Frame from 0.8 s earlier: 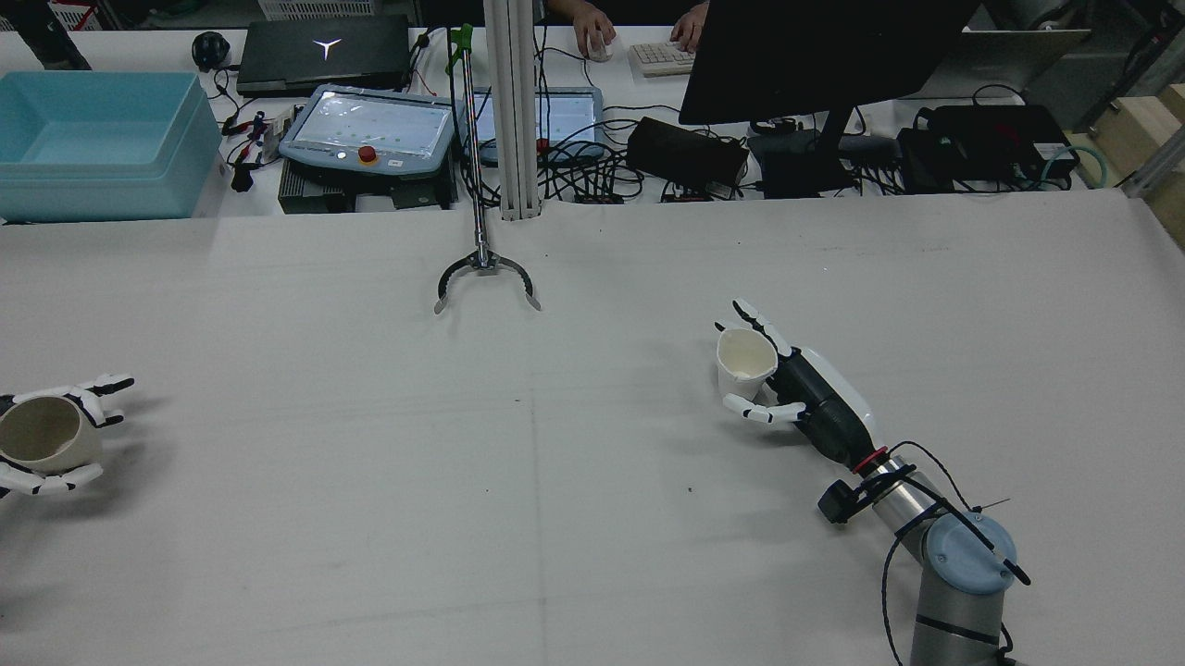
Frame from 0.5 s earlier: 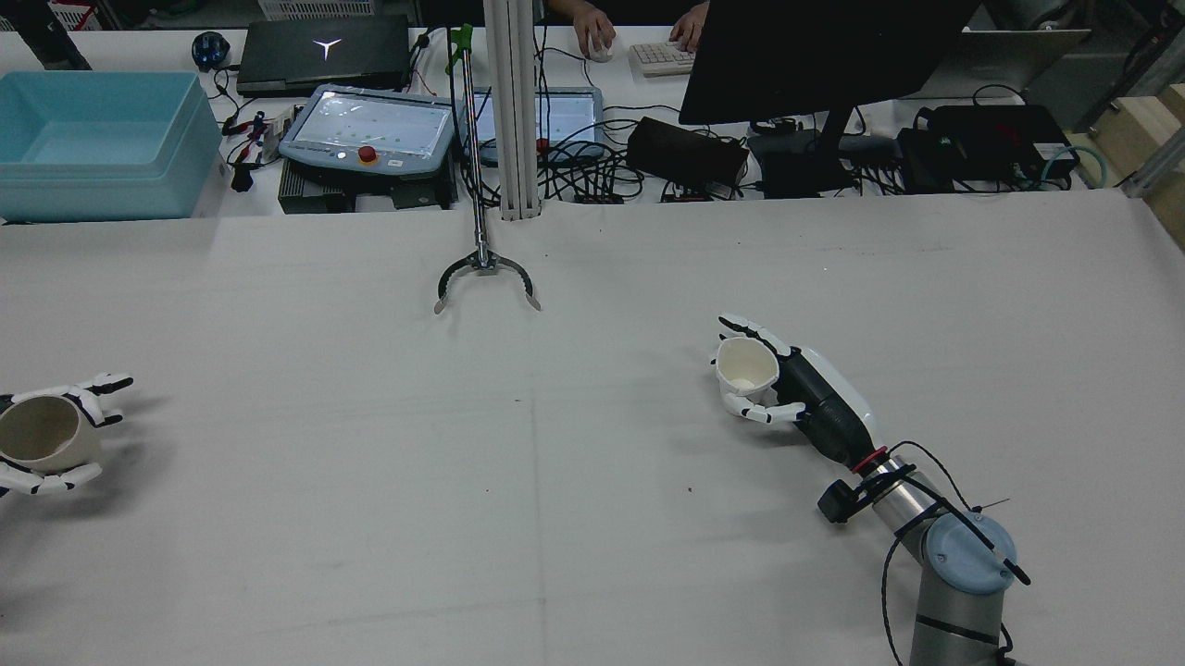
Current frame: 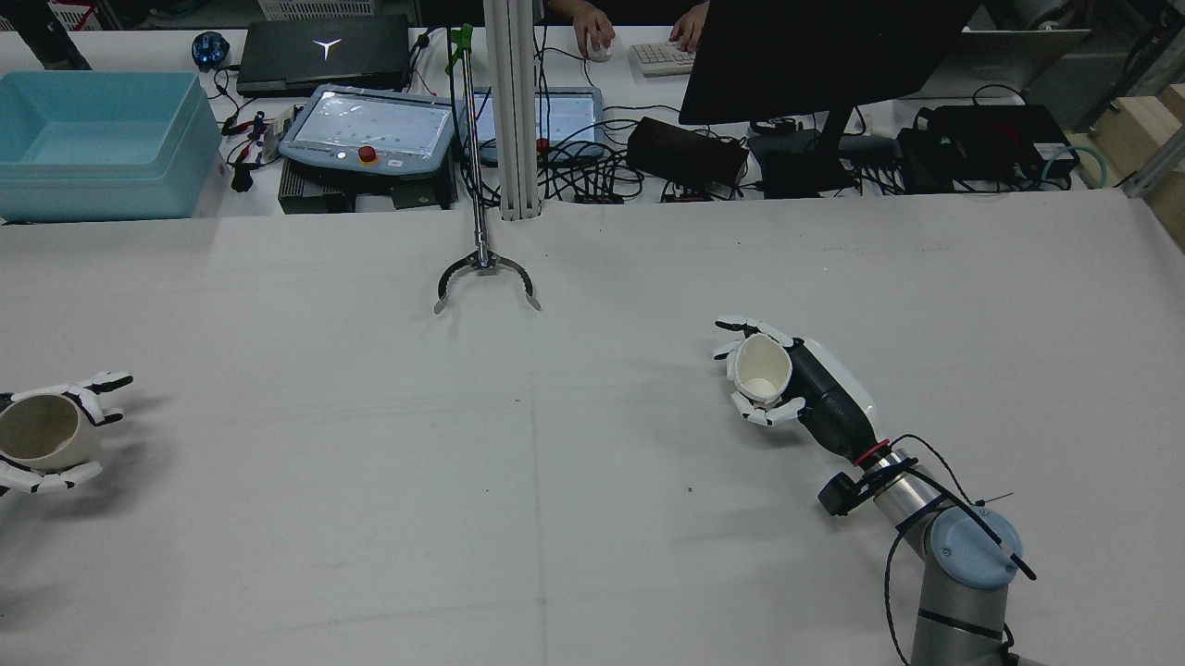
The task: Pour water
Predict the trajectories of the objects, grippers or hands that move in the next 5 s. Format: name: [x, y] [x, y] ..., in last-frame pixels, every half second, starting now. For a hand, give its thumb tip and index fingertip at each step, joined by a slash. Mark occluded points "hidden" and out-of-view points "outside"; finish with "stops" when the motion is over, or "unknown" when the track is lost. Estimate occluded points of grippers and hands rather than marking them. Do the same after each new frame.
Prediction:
white paper cup: [761, 374] [797, 303] [822, 253] [810, 247] [736, 275] [704, 333] [683, 380] [710, 353] [767, 290] [861, 232] [903, 228]
beige cup: [44, 435] [90, 422] [321, 385] [479, 409] [571, 446] [604, 457] [628, 467] [608, 453] [535, 419] [358, 389] [195, 379]
left robot hand: [100, 466]/[131, 377] [143, 456]/[177, 365] [363, 427]/[400, 344] [512, 456]/[549, 374] [599, 494]/[634, 411] [630, 506]/[664, 422] [653, 517]/[688, 432] [633, 502]/[671, 419] [562, 466]/[598, 384] [391, 430]/[426, 353] [239, 415]/[272, 339]
right robot hand: [733, 396]/[717, 322] [773, 340]/[749, 242] [794, 292]/[768, 186] [781, 288]/[753, 181] [716, 325]/[671, 212] [712, 387]/[634, 261] [713, 436]/[609, 301] [735, 411]/[641, 274] [771, 346]/[712, 213] [833, 272]/[824, 160] [872, 256]/[874, 155]

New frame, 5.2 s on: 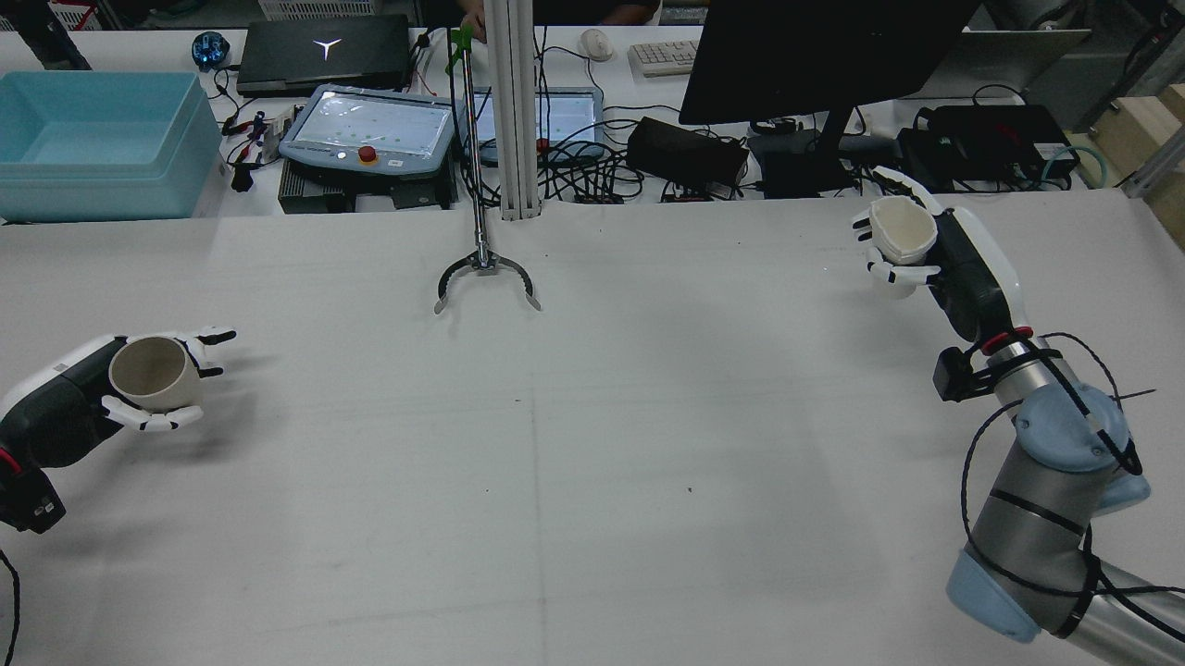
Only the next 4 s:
white paper cup: [900, 240] [851, 305] [840, 339] [834, 358] [813, 359] [794, 353] [794, 353] [810, 346] [807, 346]
beige cup: [156, 376] [105, 376] [87, 378] [81, 380] [71, 380] [53, 383] [37, 392] [33, 394] [44, 419]
left robot hand: [202, 411]/[235, 333] [156, 409]/[188, 330] [140, 412]/[172, 331] [134, 415]/[166, 334] [124, 415]/[157, 333] [106, 416]/[139, 335] [90, 423]/[121, 344] [82, 423]/[98, 332] [34, 443]/[90, 323]
right robot hand: [870, 265]/[874, 170] [826, 326]/[808, 250] [817, 356]/[792, 290] [810, 369]/[797, 298] [798, 368]/[810, 274] [801, 339]/[817, 231] [809, 270]/[831, 146] [811, 253]/[834, 125] [809, 255]/[832, 127]

